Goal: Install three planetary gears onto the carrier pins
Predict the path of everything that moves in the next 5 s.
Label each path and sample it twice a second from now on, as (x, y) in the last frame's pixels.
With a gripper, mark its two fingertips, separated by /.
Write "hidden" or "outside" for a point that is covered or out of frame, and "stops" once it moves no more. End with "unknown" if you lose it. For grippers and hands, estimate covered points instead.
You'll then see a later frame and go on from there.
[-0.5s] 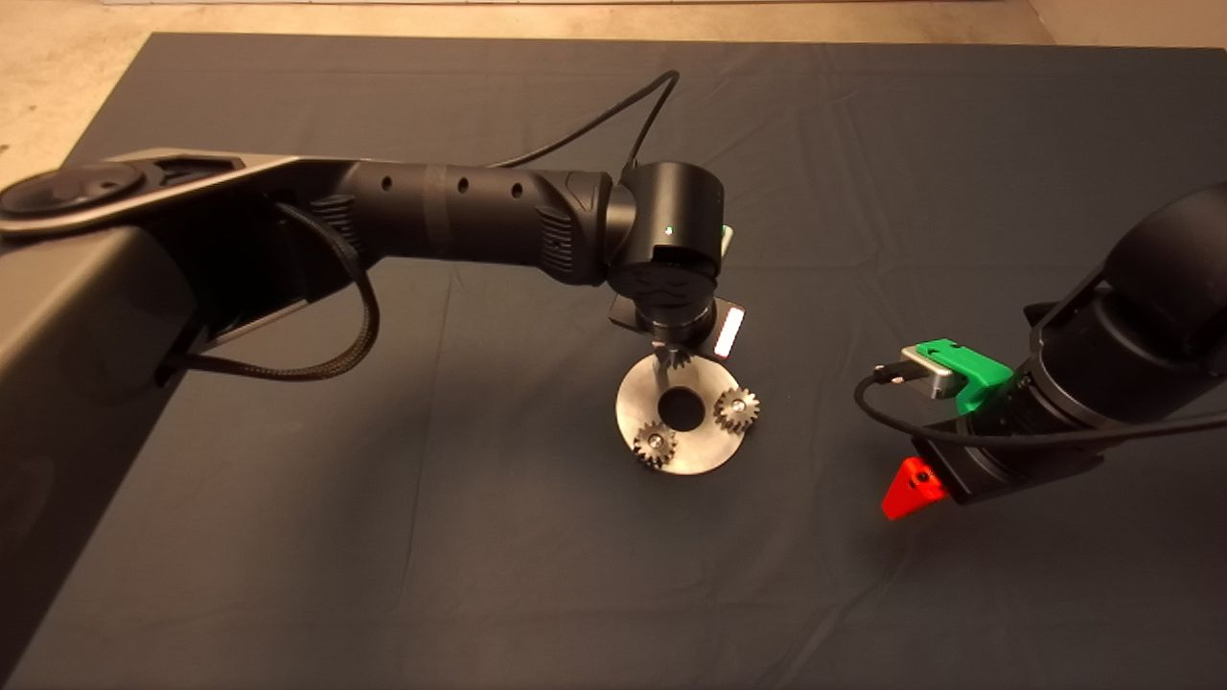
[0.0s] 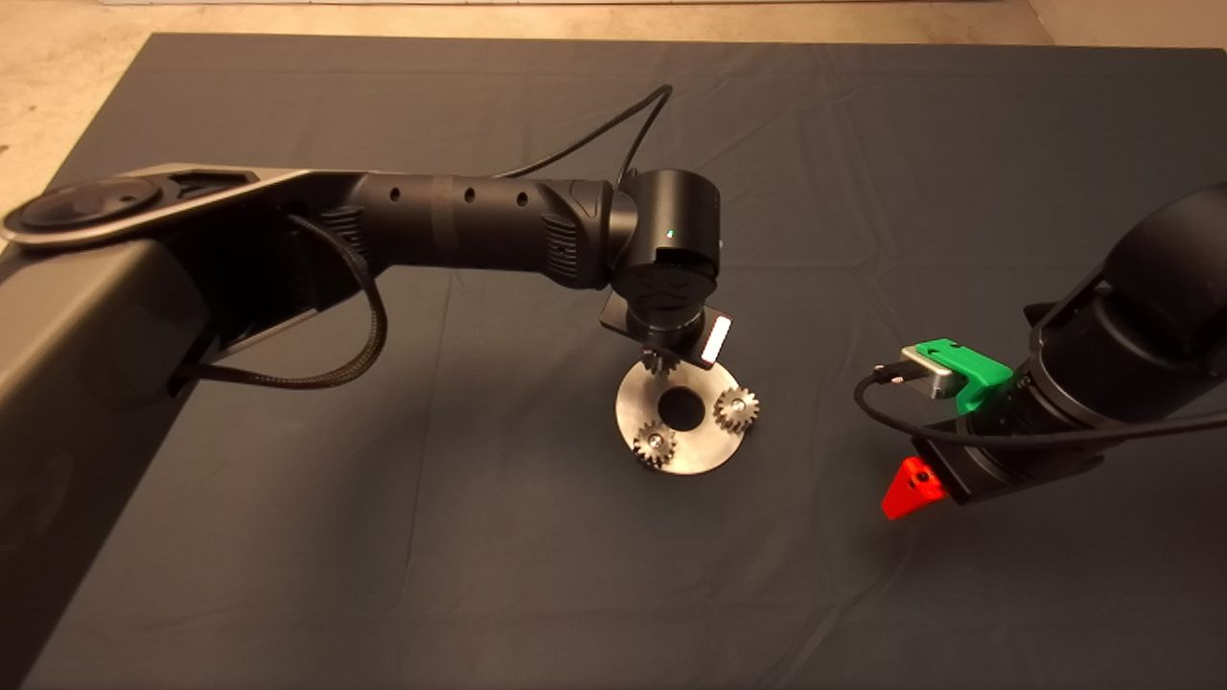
robot's left gripper: (654, 341)/(678, 349) (652, 341)/(676, 349) (652, 341)/(675, 350) (652, 343)/(675, 351) (650, 342)/(674, 351) (649, 343)/(672, 352) (649, 354)/(671, 362) (647, 353)/(672, 362) (639, 351)/(673, 364) (630, 349)/(676, 365) (614, 291)/(673, 309)

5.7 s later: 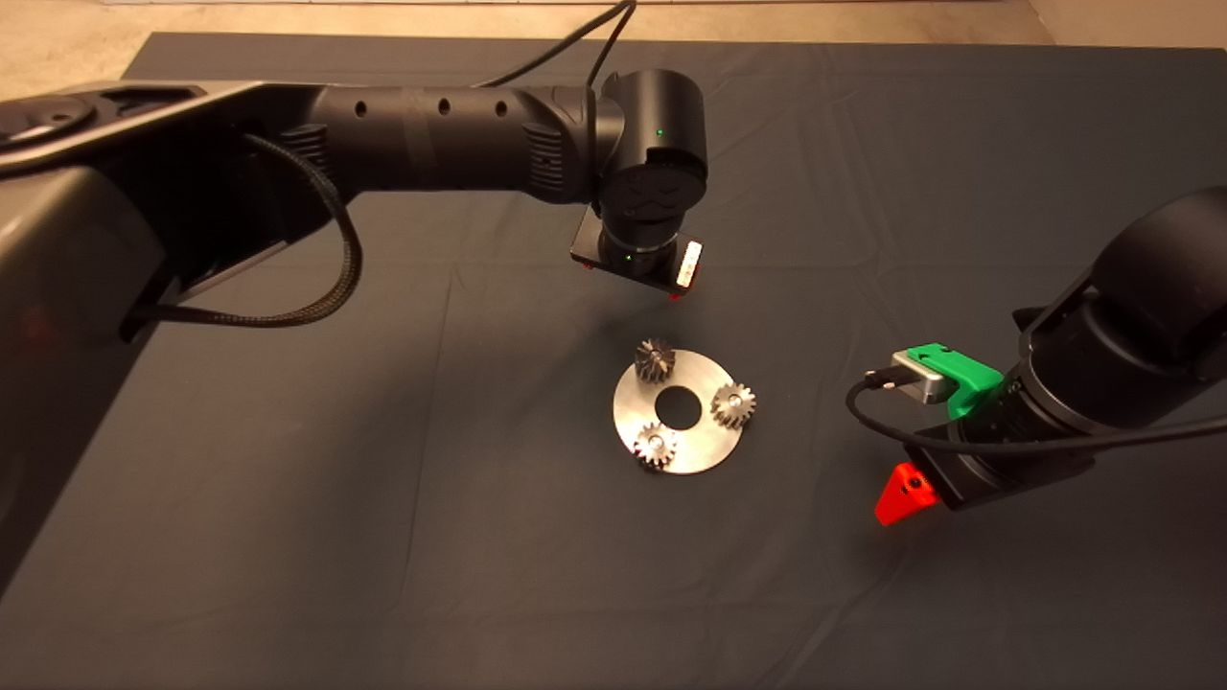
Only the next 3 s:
robot's left gripper: (600, 273)/(669, 293) (557, 356)/(639, 370) (498, 477)/(597, 475) (439, 584)/(555, 580) (445, 629)/(567, 631) (452, 614)/(588, 624) (452, 609)/(598, 625)
robot's right gripper: (891, 519)/(974, 496) (871, 544)/(959, 520) (796, 539)/(897, 521) (787, 568)/(895, 544) (781, 582)/(897, 553) (769, 601)/(892, 563) (769, 607)/(891, 567)

